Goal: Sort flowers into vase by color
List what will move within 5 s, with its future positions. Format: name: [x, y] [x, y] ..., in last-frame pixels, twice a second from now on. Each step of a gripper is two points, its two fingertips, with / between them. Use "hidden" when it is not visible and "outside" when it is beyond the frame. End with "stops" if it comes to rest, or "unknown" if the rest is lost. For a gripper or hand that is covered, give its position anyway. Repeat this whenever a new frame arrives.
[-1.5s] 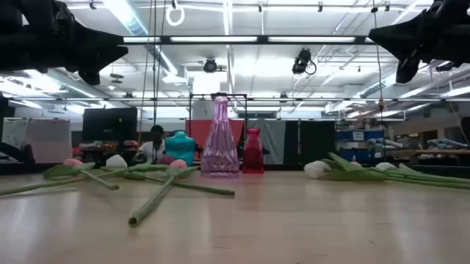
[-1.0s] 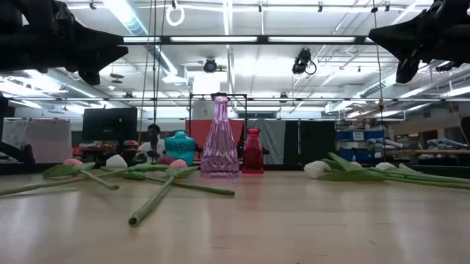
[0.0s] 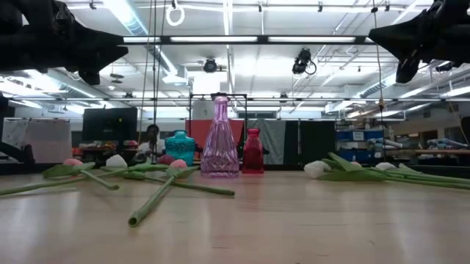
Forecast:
robot's left gripper: [127, 51]/[123, 41] [127, 51]/[123, 41] [127, 51]/[123, 41] [126, 45]/[121, 30] [126, 41]/[120, 26] [123, 32]/[118, 17] [141, 35]/[138, 21] [160, 40]/[160, 29] [165, 43]/[164, 31] [174, 38]/[174, 27] [174, 42]/[174, 32]
robot's right gripper: [370, 34]/[369, 36] [370, 34]/[369, 36] [370, 34]/[369, 36] [370, 34]/[369, 36] [375, 19]/[374, 22] [379, 11]/[378, 13] [355, 28]/[355, 30] [348, 34]/[348, 36] [396, 83]/[398, 85] [381, 132]/[387, 131] [391, 169]/[397, 166]

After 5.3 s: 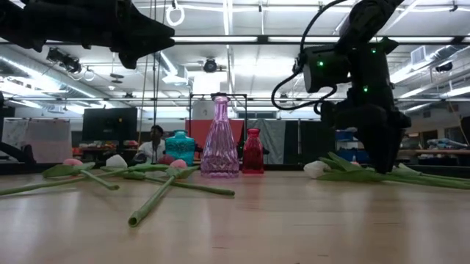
pink tulip: [401, 173] [394, 174] [351, 152] [342, 155] [342, 165] [339, 165] [339, 163] [337, 133] [304, 65] [262, 11] [253, 7]
dark red tulip: [397, 172] [394, 172] [390, 172] [389, 172] [389, 172] [385, 170] [377, 168] [364, 139] [316, 74] [261, 20] [245, 19]
robot's left gripper: [174, 42]/[174, 33] [174, 43]/[174, 34] [174, 43]/[174, 34] [172, 56]/[172, 46] [172, 59]/[172, 49] stops
robot's right gripper: [383, 173]/[389, 171] [388, 181]/[390, 179] [382, 153]/[382, 153] [336, 108]/[336, 108] [358, 149]/[360, 150] [348, 165]/[349, 165] [346, 175]/[347, 175] [336, 142]/[337, 142] [281, 59]/[281, 60] outside outside

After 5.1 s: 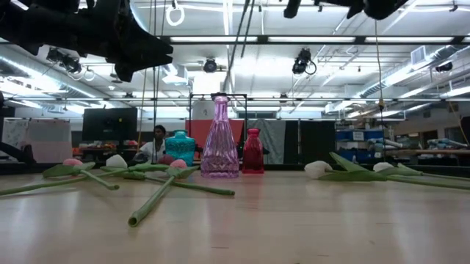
pink tulip: [251, 6] [247, 11] [228, 44] [229, 51] [235, 49] [250, 42] [261, 34] [256, 63] [251, 87] [246, 90] [241, 94]
dark red tulip: [242, 18] [239, 26] [224, 50] [219, 71] [216, 84] stops
robot's right gripper: outside outside [220, 39]/[220, 40] [221, 47]/[222, 50] [227, 50]/[228, 51] [246, 43]/[246, 44] [257, 27]/[258, 28] [253, 51]/[254, 52] [247, 77]/[248, 78] [258, 91]/[264, 94] [321, 131]/[325, 136]

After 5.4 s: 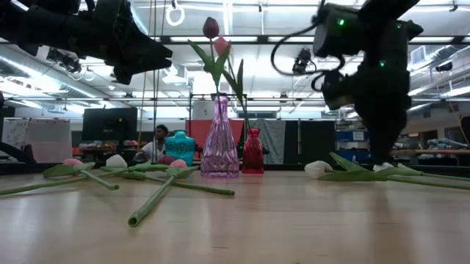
white tulip: [376, 176] [373, 176] [370, 177] [359, 163] [346, 116] [319, 60] [289, 19] [277, 11] [272, 14] [272, 16] [275, 12]
robot's left gripper: [171, 63]/[172, 54] [172, 59]/[172, 50] [172, 57]/[173, 49] [173, 53]/[172, 44] [171, 57]/[168, 47] outside [214, 27]/[210, 10] [253, 19]/[255, 1] [271, 32]/[276, 16] [274, 18]/[279, 3] [278, 6]/[279, 5]
robot's right gripper: [378, 161]/[380, 164] [398, 177]/[397, 175] [402, 185]/[401, 183] [390, 179]/[390, 179] [355, 122]/[355, 122] [306, 50]/[306, 50] outside outside outside outside outside

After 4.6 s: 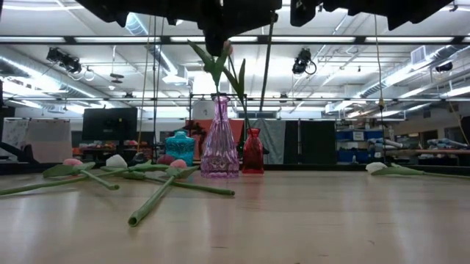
white tulip: [272, 16] [275, 11] [226, 8] [185, 25] [183, 47] [187, 65] [189, 83] [190, 97] stops
robot's left gripper: [275, 17]/[278, 5] [278, 5]/[279, 4] outside [180, 43]/[180, 43] [183, 69]/[183, 68] [184, 74]/[184, 74] [191, 106]/[191, 106] [180, 115]/[184, 114] [172, 100]/[178, 98] [161, 89]/[168, 89] [163, 67]/[167, 61]
robot's right gripper: outside outside outside/[281, 1] outside/[279, 3] outside/[277, 7] outside/[277, 6] outside/[278, 7] [284, 12]/[277, 22] [283, 10]/[276, 20] [293, 31]/[288, 39] [323, 119]/[325, 122]

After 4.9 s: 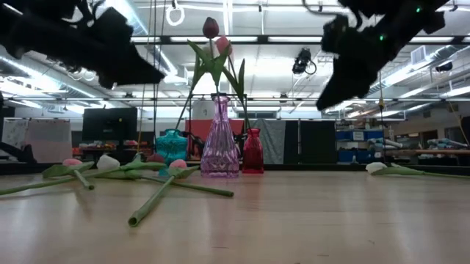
white tulip: [413, 172] [413, 172] [413, 172] [413, 172] [397, 168] [347, 128] [256, 22] [239, 27] [222, 32] [208, 29] [203, 26]
robot's left gripper: [160, 79]/[164, 75] [161, 81]/[164, 75] [164, 72]/[167, 65] [164, 71]/[167, 64] [164, 71]/[167, 64] [164, 71]/[167, 64] [178, 51]/[174, 39] [206, 46]/[205, 34] [206, 55]/[204, 44] [207, 49]/[205, 38] [208, 36]/[207, 25]
robot's right gripper: [318, 106]/[320, 109] [361, 150]/[367, 153] [427, 160]/[434, 158] [434, 180]/[438, 175] [427, 176]/[427, 176] [343, 128]/[343, 128] [253, 19]/[253, 19] [207, 12]/[207, 12] [203, 22]/[203, 22] [206, 19]/[206, 19] [200, 5]/[200, 5]

